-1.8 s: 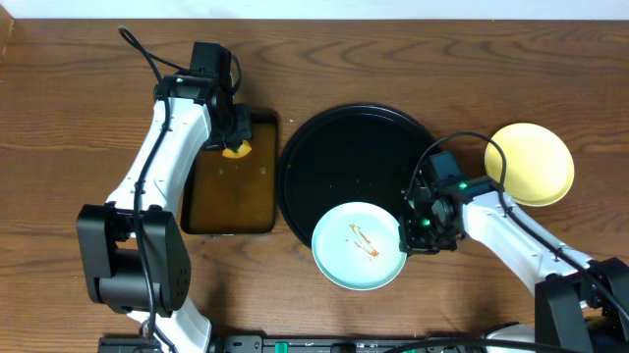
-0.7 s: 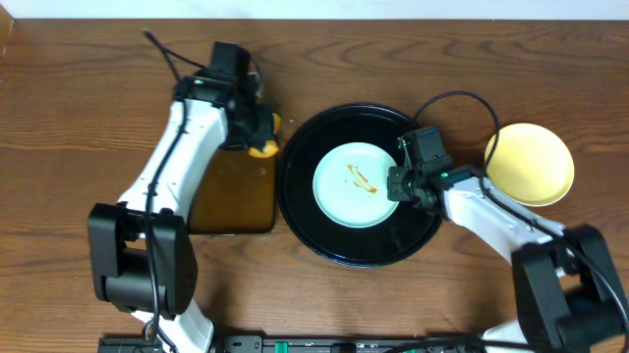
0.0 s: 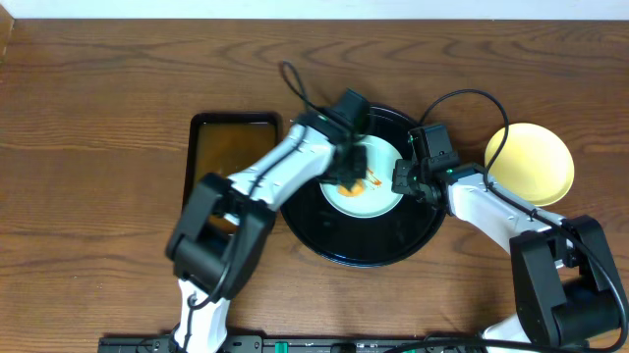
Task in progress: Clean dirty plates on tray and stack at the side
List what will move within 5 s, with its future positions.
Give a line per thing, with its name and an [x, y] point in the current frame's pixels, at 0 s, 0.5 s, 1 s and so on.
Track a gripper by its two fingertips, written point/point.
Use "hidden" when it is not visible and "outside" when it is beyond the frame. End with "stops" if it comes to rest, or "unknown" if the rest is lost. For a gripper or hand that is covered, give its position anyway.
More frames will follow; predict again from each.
yellow and green sponge: [352, 176] [379, 183] [379, 180] [379, 179] [374, 173] [359, 162] [349, 171] [379, 184] [376, 180] [342, 171] [292, 152]
robot's left gripper: [353, 176]/[354, 176] [381, 182]/[382, 183] [379, 179]/[381, 179] [379, 178]/[381, 178] [375, 176]/[377, 176] [344, 152]/[346, 152] [349, 175]/[351, 175] [383, 186]/[385, 186] [372, 178]/[374, 178] [327, 166]/[328, 166] [292, 142]/[293, 142]

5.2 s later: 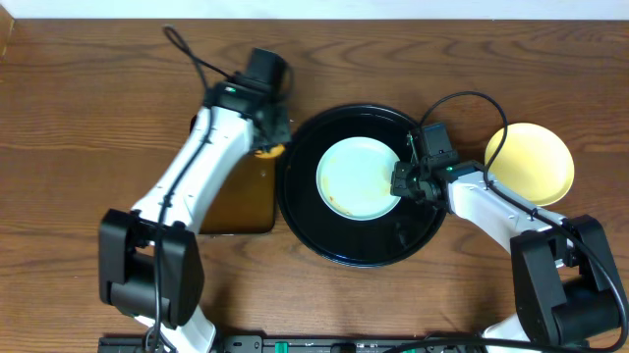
pale green plate: [359, 178] [359, 178] [359, 178] [359, 178] [359, 178] [362, 173] [366, 166] [371, 160] [386, 153] [393, 146] [397, 137]
yellow and green sponge: [270, 139] [238, 159] [228, 161] [234, 159] [234, 163] stops
robot's left gripper: [264, 136]/[266, 135] [235, 160]/[237, 160] [219, 164]/[220, 164] [234, 155]/[236, 154] [227, 167]/[237, 166] [212, 146]/[233, 143] stops
robot's right gripper: [402, 181]/[402, 181] [402, 181]/[402, 181] [402, 181]/[402, 181] [402, 181]/[402, 181] [400, 182]/[406, 183] [395, 179]/[395, 179] [382, 173]/[382, 173] [424, 153]/[424, 153] [436, 135]/[436, 135] [425, 125]/[425, 125] [421, 114]/[421, 114]

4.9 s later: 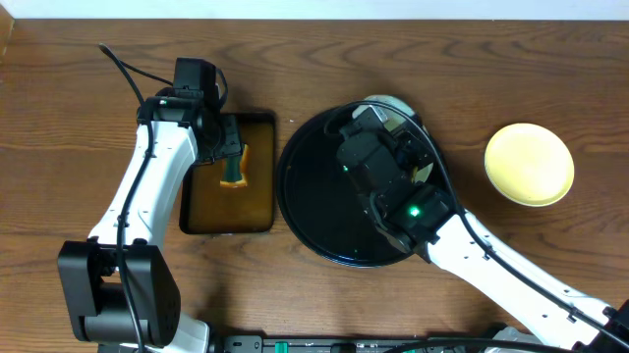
pale green plate: [395, 139] [407, 130] [488, 128] [527, 150] [531, 164] stops
robot's left gripper: [212, 148]/[234, 145] [212, 148]/[234, 145] [211, 148]/[234, 145] [211, 148]/[234, 145] [210, 148]/[235, 144] [202, 171]/[239, 168] [197, 185]/[236, 181] [186, 189]/[229, 189] stops
robot's right gripper: [418, 117]/[418, 117] [432, 114]/[432, 114] [537, 124]/[537, 124] [596, 152]/[597, 153] [552, 139]/[574, 151] [462, 168]/[507, 177] [464, 187]/[513, 194] [475, 196]/[531, 200] [475, 196]/[530, 200] [475, 196]/[531, 200] [486, 185]/[550, 183]

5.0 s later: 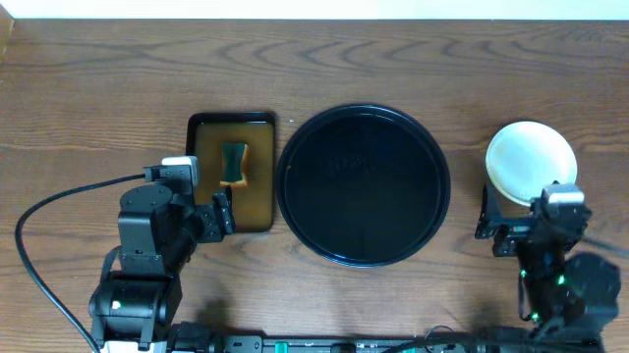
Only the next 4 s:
robot's left gripper: [186, 189]/[228, 189] [186, 189]/[228, 189] [186, 189]/[228, 189] [186, 189]/[228, 189] [185, 189]/[227, 189] [176, 211]/[218, 208] [173, 195]/[215, 194] [170, 203]/[211, 199] [170, 203]/[210, 199]
robot's right gripper: [486, 185]/[550, 183] [477, 191]/[539, 189] [464, 201]/[520, 199] stops

